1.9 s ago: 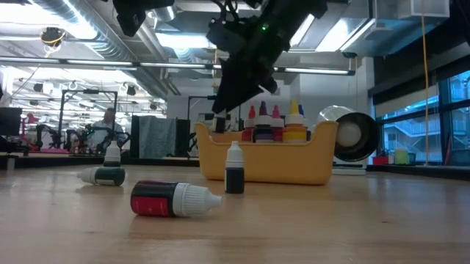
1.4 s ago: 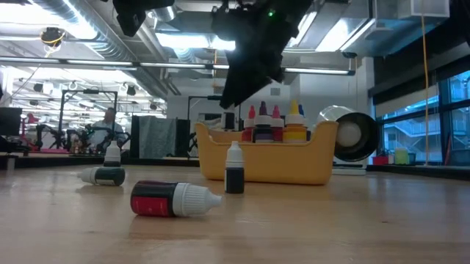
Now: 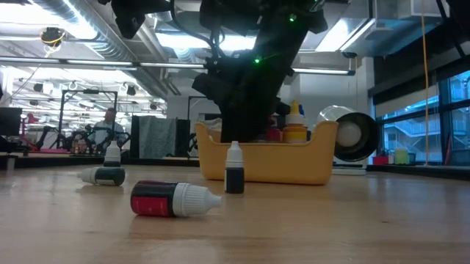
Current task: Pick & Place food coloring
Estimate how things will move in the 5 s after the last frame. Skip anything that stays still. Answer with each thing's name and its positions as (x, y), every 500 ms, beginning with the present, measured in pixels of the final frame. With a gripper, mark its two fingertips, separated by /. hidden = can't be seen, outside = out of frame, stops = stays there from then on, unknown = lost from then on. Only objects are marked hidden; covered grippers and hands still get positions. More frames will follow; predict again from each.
small dark dropper bottle with white cap: (112, 160) (112, 160) (112, 160) (112, 160) (112, 160) (112, 160) (112, 160) (112, 160) (112, 160) (138, 137) (169, 108)
robot's left gripper: (172, 6)/outside (172, 5)/outside (171, 6)/outside (141, 26)/(135, 14) (110, 90)/(102, 84) (114, 143)/(104, 142) (126, 132)/(116, 130) (129, 125)/(116, 123) (126, 132)/(114, 130) (121, 157)/(110, 159) (116, 160)/(112, 161)
robot's right gripper: (223, 154)/(231, 153) (220, 140)/(227, 140) (217, 130)/(226, 130) (235, 50)/(243, 53) (296, 57)/(300, 63) (288, 60)/(293, 67) stops

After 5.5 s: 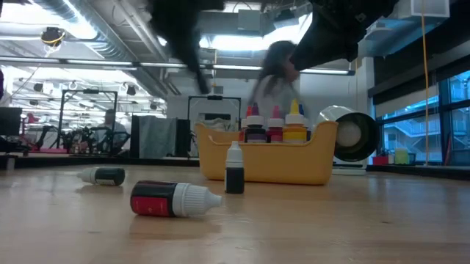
small dark dropper bottle with white cap: (234, 169) (234, 169) (234, 169) (234, 169) (234, 169) (234, 169) (234, 169) (234, 169) (230, 154) (231, 112) hidden
robot's left gripper: (197, 81)/(195, 79) (222, 120)/(221, 119) (231, 144)/(231, 144) (230, 147)/(230, 148) (230, 147)/(229, 147) (233, 57)/(232, 52) (202, 8)/outside (196, 19)/(192, 8) (199, 24)/(196, 14) (200, 23)/(197, 13) (201, 21)/(199, 10)
robot's right gripper: (290, 63)/(295, 69) (292, 65)/(296, 71) (292, 64)/(296, 71) (294, 66)/(298, 73) (281, 22)/(281, 35) (254, 27)/(253, 42) (238, 107)/(237, 112) (229, 158)/(229, 156) (227, 158)/(227, 158) (230, 94)/(233, 95) (218, 112)/(222, 114)

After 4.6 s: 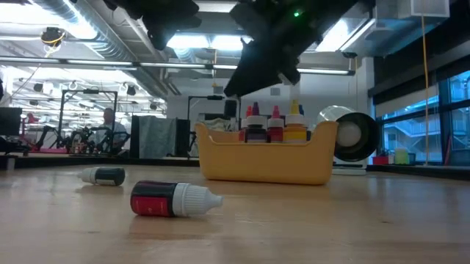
robot's left gripper: (200, 23)/(197, 12) (201, 21)/(199, 10) (200, 23)/(198, 13) (198, 25)/(195, 15) (194, 37)/(189, 20) (190, 46)/(184, 23) (189, 47)/(184, 23) (182, 46)/(174, 15) (146, 97)/(127, 84) (105, 158)/(80, 158) (102, 185)/(88, 189)
robot's right gripper: (228, 95)/(232, 97) (219, 121)/(223, 122) (220, 137)/(226, 137) (218, 145)/(224, 146) (218, 146)/(225, 146) (222, 149)/(228, 148) (223, 149)/(228, 148) (219, 149)/(231, 148) (205, 87)/(218, 94) (254, 31)/(265, 37) (261, 34)/(271, 40)

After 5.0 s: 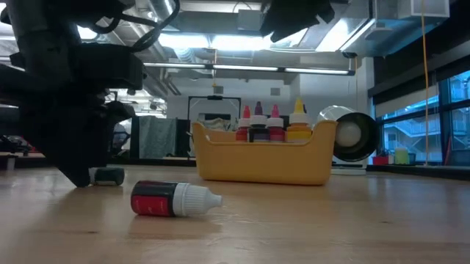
dark green food coloring bottle: (102, 176) (171, 122) (211, 108) (211, 129) hidden hidden hidden hidden hidden hidden hidden
red-labelled food coloring bottle: (175, 199) (175, 199) (175, 199) (175, 199) (175, 199) (175, 198) (174, 198) (174, 197) (210, 131) (246, 65) (242, 97)
robot's left gripper: (102, 185)/(88, 189) (167, 125)/(165, 125) (205, 118)/(205, 117) (204, 134)/(204, 133) (206, 120)/(206, 119) (202, 35)/(200, 27) (191, 32)/(188, 24) (190, 32)/(188, 23) (190, 32)/(188, 23) (152, 74)/(150, 67) (154, 76)/(154, 70)
robot's right gripper: (261, 34)/(271, 40) (279, 20)/(287, 29) (284, 18)/(291, 29) (285, 19)/(292, 30) (261, 25)/(268, 36) (198, 72)/(202, 88) (179, 202)/(189, 195) (188, 213)/(193, 208) (266, 53)/(265, 55) (257, 58)/(258, 61) (247, 105)/(248, 106)

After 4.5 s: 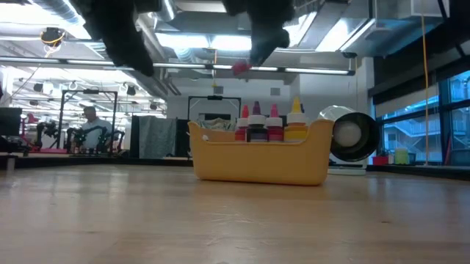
red-labelled food coloring bottle: (246, 65) (242, 97) (238, 128) hidden hidden hidden hidden hidden hidden hidden hidden
robot's left gripper: (152, 74)/(150, 67) (154, 76)/(154, 70) (154, 76)/(154, 70) (155, 76)/(154, 70) (152, 78)/(151, 72) (148, 77)/(147, 71) (159, 59)/(156, 50) (181, 2)/outside outside outside outside
robot's right gripper: (257, 58)/(258, 61) (247, 105)/(248, 106) (243, 126)/(245, 126) (244, 132)/(245, 133) (242, 122)/(245, 123) (250, 28)/(252, 35) outside/(286, 1) outside outside/(356, 6) outside/(382, 9) outside

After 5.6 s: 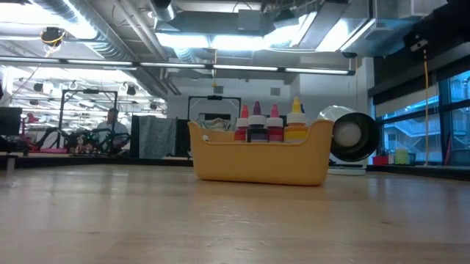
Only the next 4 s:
robot's left gripper: outside outside (132, 7)/outside (116, 26)/(108, 16) (122, 47)/(117, 38) stops
robot's right gripper: (436, 14)/(415, 28) (430, 19)/(411, 32) (420, 32)/(405, 44) (414, 29)/(401, 41) (405, 31)/(393, 43) (408, 38)/(393, 48) stops

